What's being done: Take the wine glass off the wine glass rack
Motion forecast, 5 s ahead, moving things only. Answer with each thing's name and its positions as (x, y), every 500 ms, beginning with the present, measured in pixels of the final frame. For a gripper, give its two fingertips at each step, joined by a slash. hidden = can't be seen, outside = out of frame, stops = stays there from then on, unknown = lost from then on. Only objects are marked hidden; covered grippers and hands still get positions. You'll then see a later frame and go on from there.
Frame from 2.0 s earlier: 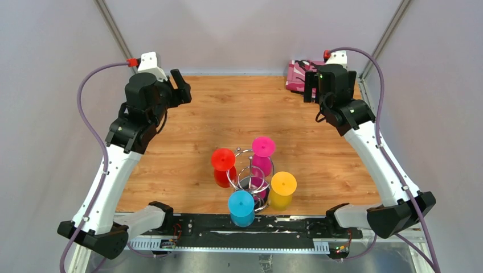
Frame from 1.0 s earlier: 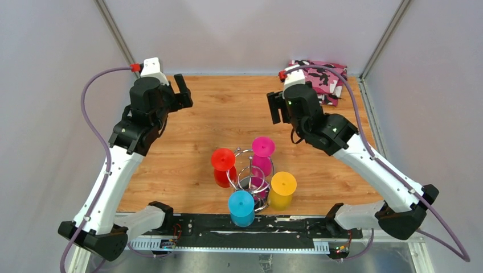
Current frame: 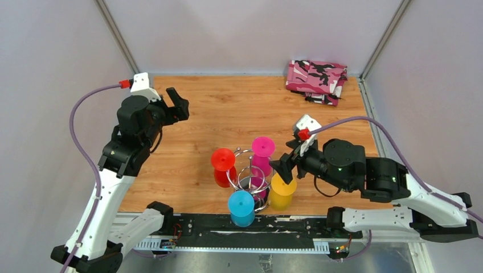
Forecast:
chrome wire glass rack: (252, 180) (252, 180) (252, 180) (252, 180) (250, 171) (247, 154) (244, 140) (244, 127) (243, 118) (245, 109) (247, 105)
red wine glass: (224, 168) (224, 168) (224, 168) (224, 168) (222, 159) (224, 140) (222, 125) (224, 111) (223, 101) (225, 92) (227, 88)
pink wine glass: (262, 157) (262, 157) (262, 157) (262, 157) (262, 148) hidden hidden hidden (257, 101) (260, 92) (261, 89)
blue wine glass: (241, 209) (241, 209) (241, 209) (241, 209) (238, 199) (233, 179) (229, 162) (229, 146) (228, 135) (230, 125) (231, 121)
yellow wine glass: (282, 191) (282, 191) (282, 191) (282, 191) (279, 184) (275, 168) (269, 152) (268, 139) (266, 128) (267, 120) (267, 117)
robot's right gripper: (268, 161)/(284, 144) (249, 167)/(263, 151) (244, 160)/(248, 156) (246, 158)/(248, 156) (243, 149)/(245, 148) (248, 130)/(249, 128) (240, 114)/(241, 113) (241, 101)/(243, 100) (240, 91)/(242, 90) (244, 81)/(245, 80) (244, 79)/(246, 79)

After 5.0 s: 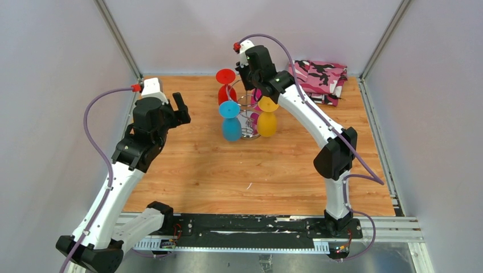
red wine glass: (227, 88) (227, 88) (227, 88) (227, 88) (227, 88) (228, 88) (229, 87) (229, 86) (221, 82) (223, 77) (216, 74)
robot's left gripper: (162, 111)/(186, 106) (164, 108)/(188, 104) (192, 75)/(214, 73) (203, 66)/(209, 59) (208, 80)/(211, 71) (221, 77)/(224, 69) (224, 79)/(226, 74) (223, 79)/(224, 76) (218, 72)/(218, 71) (218, 70)/(218, 69) (211, 66)/(211, 66)
robot's right gripper: (244, 79)/(246, 79) (239, 75)/(257, 66) (290, 63)/(314, 60) (295, 72)/(317, 71) (294, 77)/(315, 76) (294, 77)/(314, 77) (294, 78)/(312, 78) (294, 78)/(310, 78) (292, 78)/(308, 79) (292, 80)/(307, 80) (290, 80)/(303, 81)

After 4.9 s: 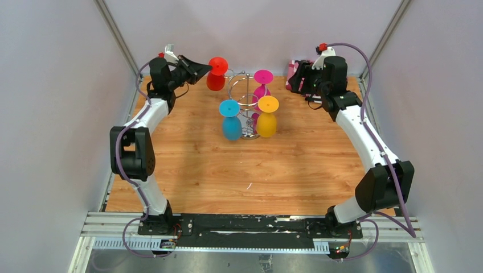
red wine glass: (217, 75) (208, 67) (222, 60) (249, 72) (259, 77) (259, 74) (269, 71) (268, 72) (293, 60) (325, 76) (344, 94)
robot's left gripper: (211, 67)/(212, 67) (204, 62)/(205, 61) (212, 67)/(212, 67) (227, 80)/(227, 80) (236, 84)/(236, 85) (237, 81)/(237, 81) (235, 71)/(235, 71) (232, 68)/(231, 69) (215, 44)/(215, 44) (197, 66)/(198, 66) (187, 89)/(188, 89)
robot's right gripper: (290, 80)/(304, 80) (286, 82)/(301, 82) (296, 72)/(310, 71) (305, 60)/(306, 59) (284, 65)/(280, 61) (274, 72)/(269, 67) (274, 77)/(270, 72) (270, 76)/(270, 76) (284, 72)/(284, 72) (331, 66)/(331, 66) (337, 93)/(337, 93)

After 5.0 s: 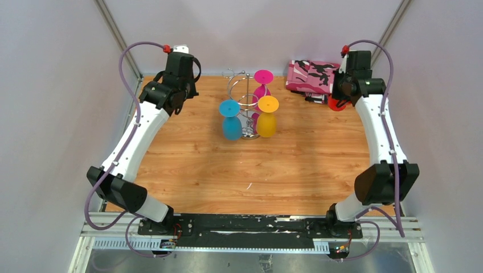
red wine glass: (344, 95) (334, 107) (336, 111) (341, 110) (339, 108) stops
robot's left gripper: (187, 89)/(188, 89) (190, 89)/(190, 89) (191, 89)/(192, 89) (192, 89)/(193, 89) (194, 90)/(195, 90) (194, 90)/(195, 90) (194, 90)/(195, 90) (194, 90)/(195, 90) (202, 92)/(203, 92) (208, 82)/(209, 83) (204, 83)/(206, 83)
robot's right gripper: (336, 94)/(336, 94) (323, 108)/(323, 108) (328, 110)/(328, 110) (333, 107)/(333, 107) (331, 107)/(331, 107) (327, 106)/(335, 106) (331, 98)/(339, 98) (339, 77)/(349, 77) (301, 73)/(305, 74) (275, 78)/(277, 79) (272, 78)/(274, 80)

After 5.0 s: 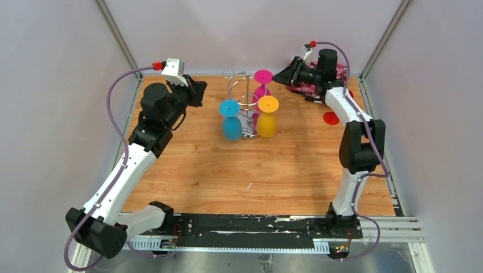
pink wine glass: (263, 89) (261, 87) (261, 85) (260, 82) (262, 80) (278, 73) (294, 59) (296, 50) (280, 49) (247, 58) (235, 63)
robot's left gripper: (205, 82)/(206, 83) (203, 84)/(204, 84) (202, 84)/(203, 84) (201, 85)/(202, 85) (201, 86)/(202, 87) (201, 86)/(202, 86) (209, 85)/(211, 85) (221, 63)/(226, 68) (229, 64)/(227, 68) (228, 62)/(225, 68) (225, 64)/(222, 70)
robot's right gripper: (272, 78)/(274, 80) (266, 77)/(267, 78) (266, 76)/(266, 76) (267, 72)/(267, 72) (270, 70)/(270, 70) (286, 62)/(286, 62) (304, 53)/(304, 53) (315, 52)/(315, 52) (300, 52)/(300, 52) (274, 58)/(274, 58) (265, 60)/(265, 60)

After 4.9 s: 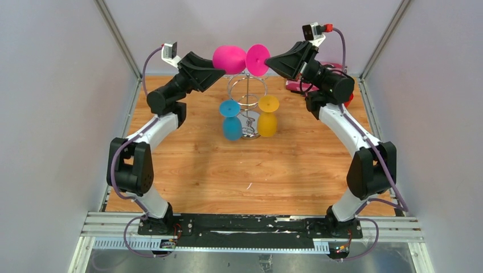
pink wine glass: (239, 60) (226, 70) (217, 76) (215, 76) (171, 39) (154, 37) (166, 62) (179, 86) (183, 100) (185, 104) (186, 106)
robot's left gripper: (227, 63)/(224, 69) (214, 75)/(212, 83) (213, 84)/(213, 84) (212, 85)/(211, 86) (188, 49)/(189, 50) (155, 31)/(156, 31) (176, 62)/(177, 62) (188, 87)/(189, 87) (192, 98)/(193, 98) (193, 103)/(194, 103) (191, 103)/(196, 103)
robot's right gripper: (265, 60)/(265, 60) (262, 64)/(262, 64) (254, 66)/(254, 66) (255, 66)/(250, 66) (260, 68)/(252, 70) (285, 66)/(282, 65) (299, 73)/(308, 70) (301, 78)/(316, 78) (300, 79)/(315, 79) stops

